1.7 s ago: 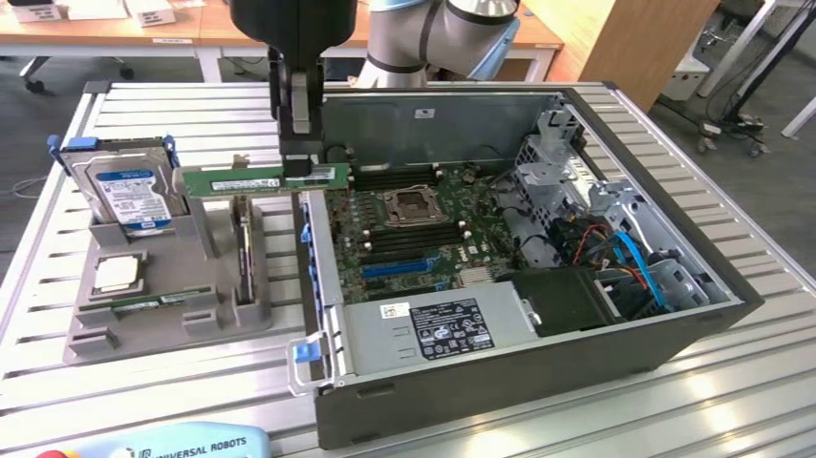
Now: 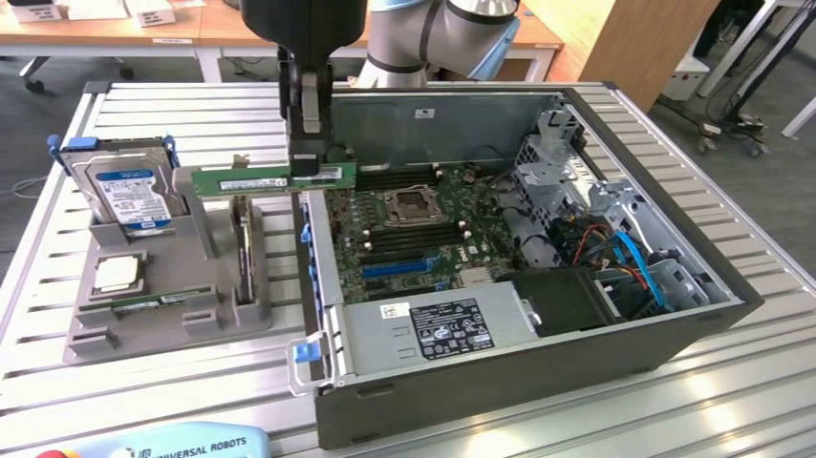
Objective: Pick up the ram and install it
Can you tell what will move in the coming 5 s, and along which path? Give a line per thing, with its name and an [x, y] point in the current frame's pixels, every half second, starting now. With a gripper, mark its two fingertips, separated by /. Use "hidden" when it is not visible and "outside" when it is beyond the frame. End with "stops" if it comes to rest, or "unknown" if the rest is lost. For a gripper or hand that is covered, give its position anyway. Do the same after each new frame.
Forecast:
green RAM stick: [274, 179] [279, 179] [284, 179] [289, 179] [295, 179] [300, 178] [306, 178] [314, 177] [322, 177] [328, 177] [333, 176]
black robot gripper: [305, 176]/[306, 167] [310, 175]/[310, 166] [314, 175]/[315, 166] [319, 174]/[319, 166] [324, 174]/[324, 165] [330, 173]/[330, 164] [335, 173]/[335, 164] [344, 172]/[344, 163] [352, 172]/[352, 163] [359, 171]/[358, 163] [364, 171]/[362, 162]

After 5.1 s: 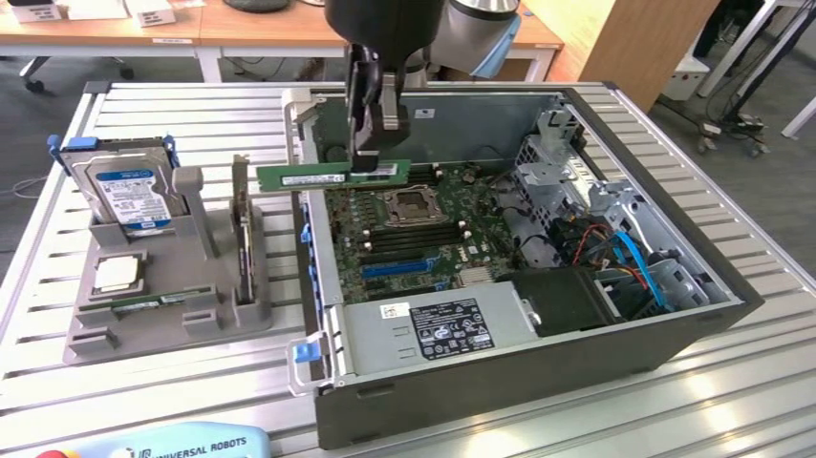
green RAM stick: [334, 176] [343, 175] [351, 174] [360, 174] [369, 173] [376, 173] [381, 172] [387, 171] [392, 171] [398, 170] [403, 169]
black robot gripper: [365, 170]/[363, 162] [373, 170]/[372, 161] [382, 169]/[380, 161] [391, 169]/[389, 161] [399, 168]/[397, 160] [406, 168]/[404, 160] [412, 167]/[409, 160] [417, 167]/[415, 160] [423, 167]/[420, 159] [428, 166]/[425, 159] [433, 166]/[430, 158]

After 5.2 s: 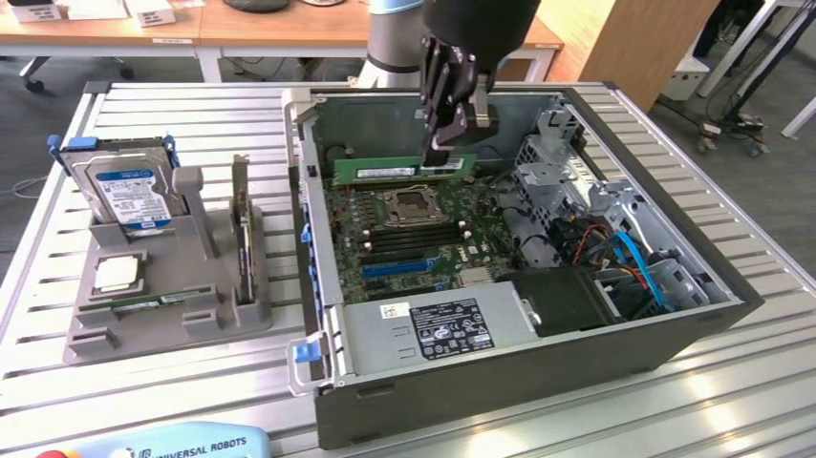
green RAM stick: [405, 169] [410, 169] [414, 168] [419, 167] [423, 167] [429, 166] [434, 165] [438, 165] [441, 165] stops
black robot gripper: [435, 165]/[432, 158] [439, 165]/[436, 157] [444, 165]/[441, 157] [448, 164]/[445, 157] [453, 164]/[449, 156] [458, 163]/[455, 155] [464, 163]/[460, 155] [468, 162]/[464, 154] [470, 161]/[467, 154] stops

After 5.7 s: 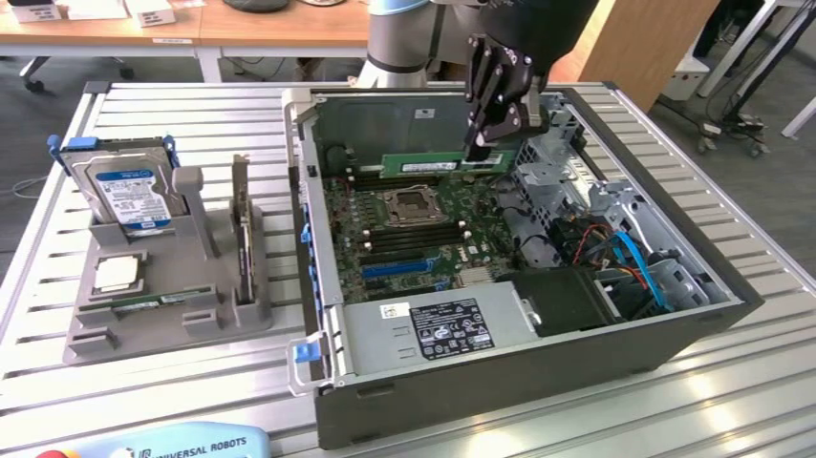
green RAM stick: [447, 164] [450, 164] [452, 163] [454, 163] [455, 161] [453, 156] [449, 150] [445, 144] [441, 137] [437, 131] [436, 129]
black robot gripper: [477, 160]/[473, 153] [479, 160]/[475, 153] [481, 160]/[478, 153] [484, 160]/[480, 153] [483, 158]/[480, 150] [481, 154]/[477, 146] [477, 147]/[473, 139] [473, 140]/[469, 133] [469, 134]/[465, 127] [465, 127]/[462, 121] [464, 125]/[460, 118]

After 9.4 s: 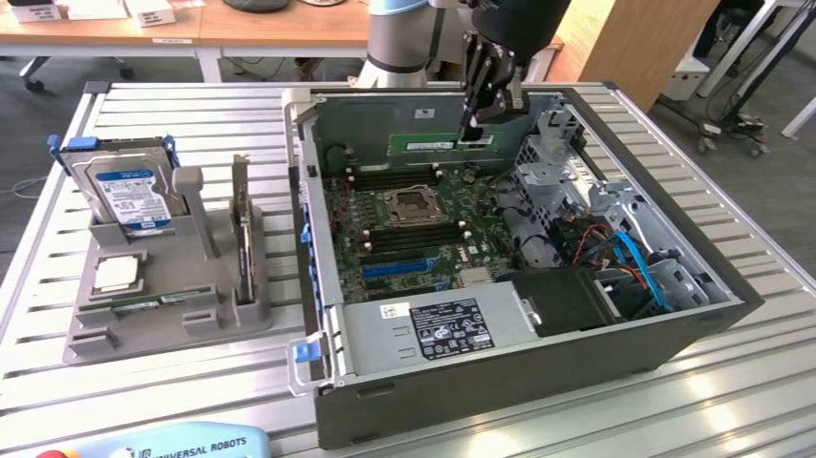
green RAM stick: [444, 144] [444, 144] [443, 146] [442, 151] [441, 156] [440, 162] [438, 168] [437, 174] [436, 179] [435, 184] [435, 187]
black robot gripper: [471, 141]/[468, 135] [471, 141]/[468, 135] [470, 144]/[467, 138] [468, 148]/[466, 142] [467, 154]/[464, 148] [465, 160]/[463, 154] [463, 166]/[460, 160] [461, 172]/[459, 165] [459, 178]/[458, 172] [457, 183]/[456, 177] [456, 186]/[455, 179]

